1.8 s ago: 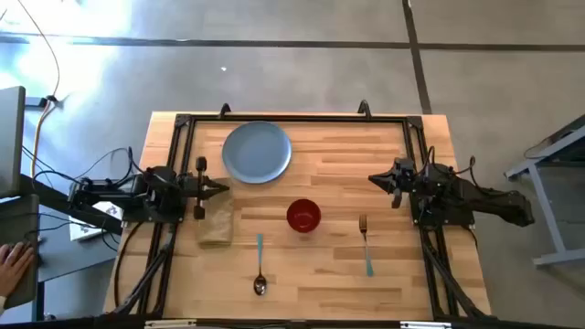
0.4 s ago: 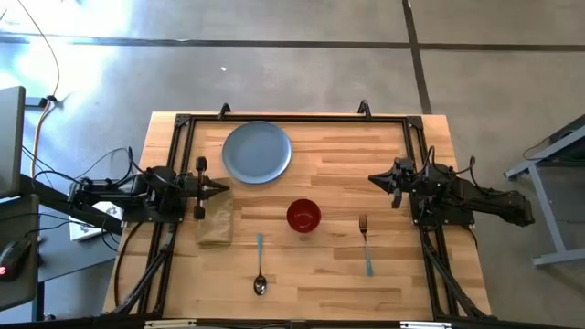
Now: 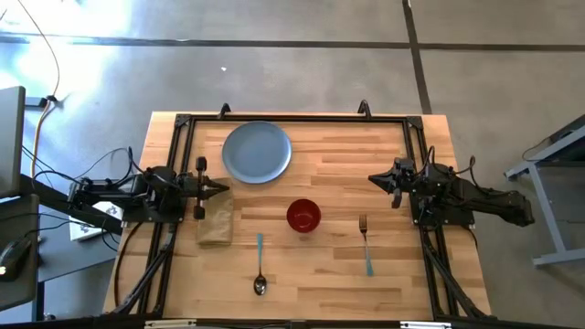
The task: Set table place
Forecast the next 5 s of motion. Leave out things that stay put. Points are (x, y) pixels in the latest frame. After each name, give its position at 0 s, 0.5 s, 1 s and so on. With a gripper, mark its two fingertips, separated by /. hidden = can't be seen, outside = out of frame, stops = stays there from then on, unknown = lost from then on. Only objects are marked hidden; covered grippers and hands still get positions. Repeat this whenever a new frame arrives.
red bowl: (303, 216) (303, 216) (303, 216) (303, 216) (303, 216) (303, 216) (303, 216) (303, 216) (304, 209) (307, 192) (309, 175)
robot's left gripper: (230, 189)/(230, 189) (230, 189)/(230, 189) (230, 184)/(230, 184) (227, 168)/(227, 168) (231, 161)/(231, 161) (228, 160)/(228, 160) (228, 159)/(229, 163) (229, 160)/(230, 164) (229, 160)/(230, 164) (258, 188)/(256, 191) (274, 194)/(272, 198)
robot's right gripper: (369, 178)/(369, 177) (369, 178)/(369, 178) (369, 178)/(369, 177) (374, 159)/(374, 159) (342, 166)/(342, 166) (321, 187)/(323, 184) (313, 204)/(317, 198) (310, 207)/(313, 201) (311, 206)/(312, 206) (307, 190)/(307, 190) (317, 153)/(317, 153)

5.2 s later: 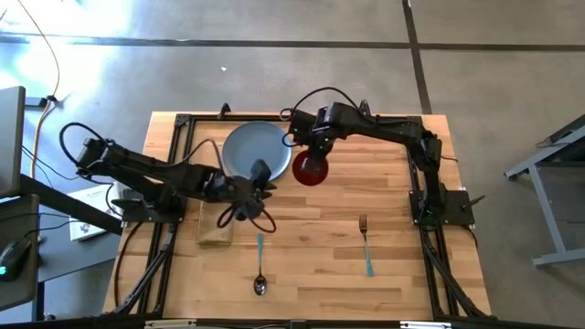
red bowl: (310, 168) (302, 167) (301, 174) (298, 176) (294, 174) (290, 172) (286, 171) hidden hidden hidden (249, 143)
robot's left gripper: (277, 186)/(273, 192) (294, 184)/(288, 189) (290, 180)/(283, 186) (289, 180)/(283, 186) (285, 186)/(284, 187) (282, 184)/(282, 184) (277, 182)/(277, 182) (258, 167)/(258, 167) (258, 149)/(258, 149) (248, 160)/(248, 160) (247, 156)/(247, 156)
robot's right gripper: (315, 156)/(315, 156) (306, 154)/(306, 154) (304, 160)/(304, 160) (301, 163)/(301, 163) (298, 162)/(298, 162) (297, 164)/(298, 160) (303, 149)/(306, 140) (327, 137)/(333, 128) (339, 131)/(345, 122) (343, 139)/(351, 131) (369, 164)/(378, 160)

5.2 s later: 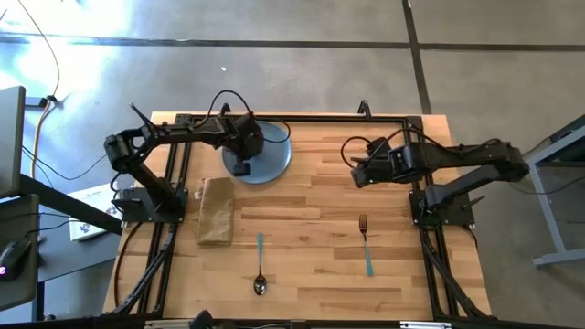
robot's left gripper: (252, 156)/(252, 156) (256, 165)/(256, 165) (256, 166)/(256, 166) (259, 158)/(259, 161) (257, 146)/(257, 151) (221, 136)/(224, 141) (223, 129)/(225, 132) (225, 134)/(225, 134) (229, 133)/(229, 133) stops
robot's right gripper: (366, 166)/(374, 162) (365, 164)/(374, 161) (361, 164)/(369, 160) (361, 165)/(369, 161) (345, 160)/(352, 156) (303, 146)/(306, 144) (292, 159)/(292, 159) (308, 144)/(308, 144) (333, 127)/(333, 127) stops

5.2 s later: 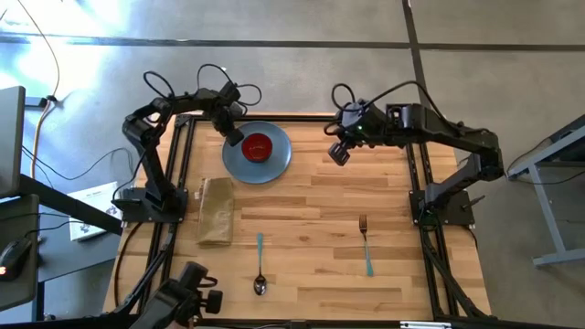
red bowl: (257, 147) (268, 156) (284, 167) (299, 177) (303, 179) (307, 180) (309, 181) (309, 181) (308, 182) (306, 186) (300, 196)
blue plate: (257, 152) (268, 160) (283, 172) (297, 182) (300, 183) (304, 185) (306, 186) (306, 186) (305, 186) (303, 191) (297, 201)
robot's left gripper: (228, 134)/(228, 134) (235, 138)/(235, 138) (254, 154)/(254, 154) (267, 171)/(267, 171) (262, 165)/(262, 165) (247, 156)/(247, 156) stops
robot's right gripper: (335, 133)/(335, 133) (335, 132)/(335, 132) (336, 132)/(336, 132) (337, 133)/(337, 133) (346, 125)/(346, 125) (333, 130)/(333, 130) (320, 146)/(320, 146) (318, 150)/(318, 150) (320, 155)/(320, 155) (317, 164)/(317, 164) (315, 176)/(315, 176)

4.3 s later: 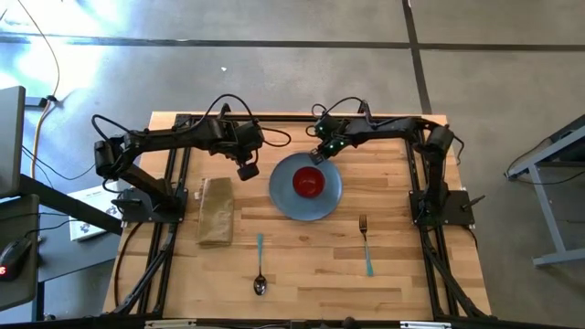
red bowl: (308, 182) (302, 192) (297, 200) (297, 200) (297, 200) (299, 201) stops
blue plate: (305, 186) (300, 197) (295, 205) (295, 205) (295, 205) (297, 206) (298, 207) stops
robot's left gripper: (248, 155)/(248, 155) (248, 156)/(248, 156) (246, 157)/(246, 157) (253, 174)/(253, 174) (255, 184)/(255, 184) (263, 189)/(263, 189) (265, 188)/(265, 188) (268, 190)/(268, 190) (269, 189)/(269, 189) (262, 186)/(262, 186) (254, 169)/(254, 169)
robot's right gripper: (319, 157)/(319, 157) (315, 175)/(315, 175) (316, 166)/(316, 166) (314, 169)/(314, 169) (316, 170)/(316, 170) (318, 164)/(318, 164) (324, 159)/(324, 159) (332, 154)/(332, 154) (338, 156)/(338, 156) (365, 189)/(365, 189) (374, 227)/(374, 227)

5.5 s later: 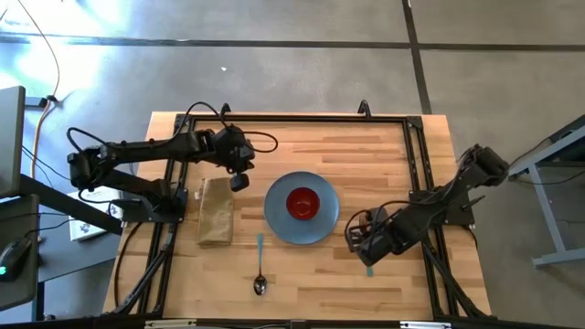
fork with teal handle: (366, 245) (366, 245) (366, 245) (366, 245) (367, 245) (364, 233) (359, 217) (355, 205) stops
robot's right gripper: (370, 245)/(370, 245) (365, 243)/(374, 243) (364, 244)/(374, 245) (361, 242)/(370, 243) (368, 242)/(368, 242) (361, 231)/(361, 231) (358, 203)/(358, 203) (354, 203)/(354, 203) stops

